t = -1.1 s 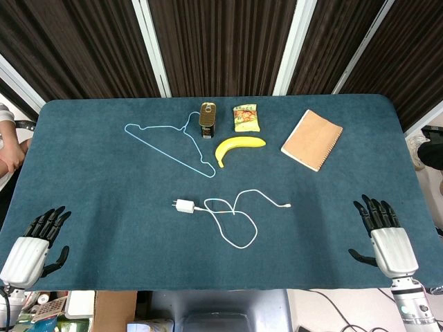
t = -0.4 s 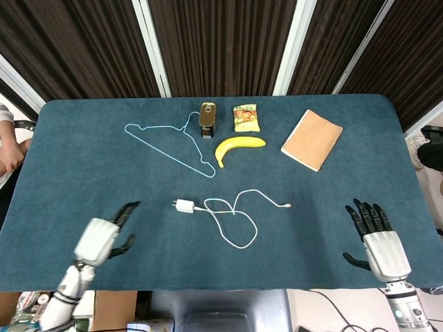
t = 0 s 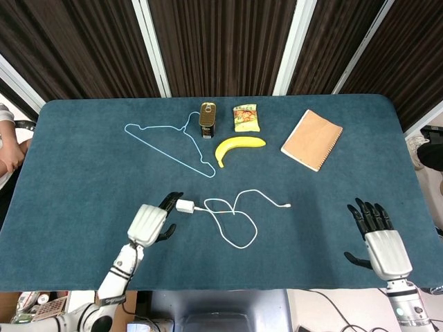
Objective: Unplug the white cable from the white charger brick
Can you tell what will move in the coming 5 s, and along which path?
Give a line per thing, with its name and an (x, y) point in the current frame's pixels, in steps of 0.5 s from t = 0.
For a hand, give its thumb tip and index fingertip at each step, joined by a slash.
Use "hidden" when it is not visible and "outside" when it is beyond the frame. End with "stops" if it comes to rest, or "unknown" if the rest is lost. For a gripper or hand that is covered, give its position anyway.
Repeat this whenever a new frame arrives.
white charger brick: (184, 206) (184, 206) (184, 206) (187, 211) (185, 215) (182, 220) stops
left robot hand: (174, 225)/(183, 193) (184, 216)/(192, 191) (182, 215)/(188, 198) (187, 217)/(191, 202) (186, 222)/(189, 206) (182, 226)/(185, 210) stops
right robot hand: (345, 253)/(347, 205) (346, 252)/(350, 203) (347, 252)/(351, 204) (341, 253)/(343, 205) (296, 246)/(295, 207) (240, 237)/(236, 209) (210, 231)/(209, 210) (203, 228)/(203, 211) (195, 226)/(195, 216) stops

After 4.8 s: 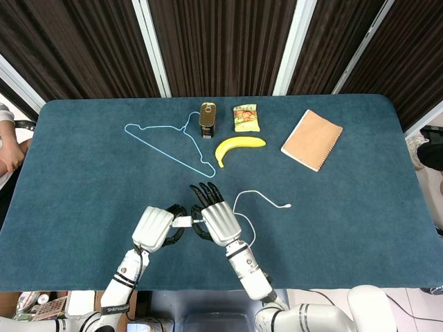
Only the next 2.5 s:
white charger brick: (181, 222) (181, 221) (178, 216) (166, 212) (163, 217) (162, 217)
left robot hand: (183, 228)/(186, 213) (183, 227)/(186, 212) (179, 223)/(181, 207) (167, 218)/(170, 203) (163, 223)/(168, 206) (162, 222)/(170, 201)
right robot hand: (193, 224)/(193, 217) (194, 223)/(194, 215) (201, 219)/(203, 212) (234, 212)/(234, 204) (246, 210)/(245, 197) (248, 210)/(246, 181)

